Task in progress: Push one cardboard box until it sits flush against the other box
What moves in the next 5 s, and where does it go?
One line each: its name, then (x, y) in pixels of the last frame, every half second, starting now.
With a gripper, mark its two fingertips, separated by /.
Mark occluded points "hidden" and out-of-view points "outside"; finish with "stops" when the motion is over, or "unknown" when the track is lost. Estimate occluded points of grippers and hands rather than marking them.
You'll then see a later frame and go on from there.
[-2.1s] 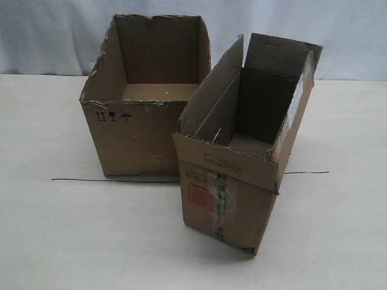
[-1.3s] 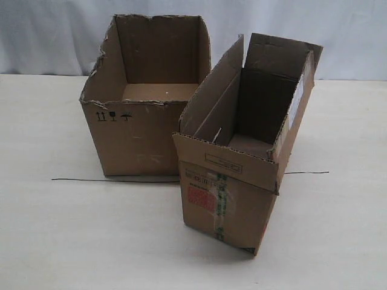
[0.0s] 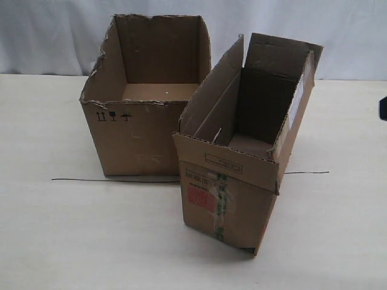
narrow cardboard box with green tape: (243, 145) (243, 145) (243, 145) (251, 138) (261, 130) (266, 123) (263, 111) (260, 101) (259, 96) stops
robot's right gripper: (380, 110)/(384, 111) (281, 219)/(285, 218) (232, 223)/(235, 222) (267, 186)/(271, 186) (294, 168)/(298, 168) (291, 161)/(295, 161) (276, 138)/(280, 138) (277, 131)/(280, 131) (272, 117)/(275, 116) (265, 114)/(269, 114) outside

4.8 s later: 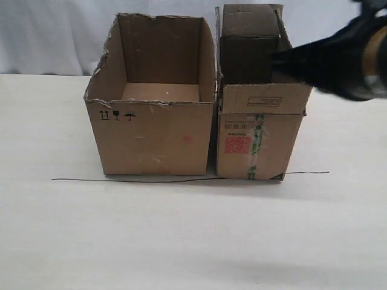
robot's right gripper: (333, 62)/(338, 62) (377, 91)/(380, 93) (310, 102)/(313, 104) (288, 92)/(290, 94) (314, 77)/(316, 79) outside (299, 143)/(302, 144) (278, 124)/(280, 125) (316, 100)/(319, 101) outside outside

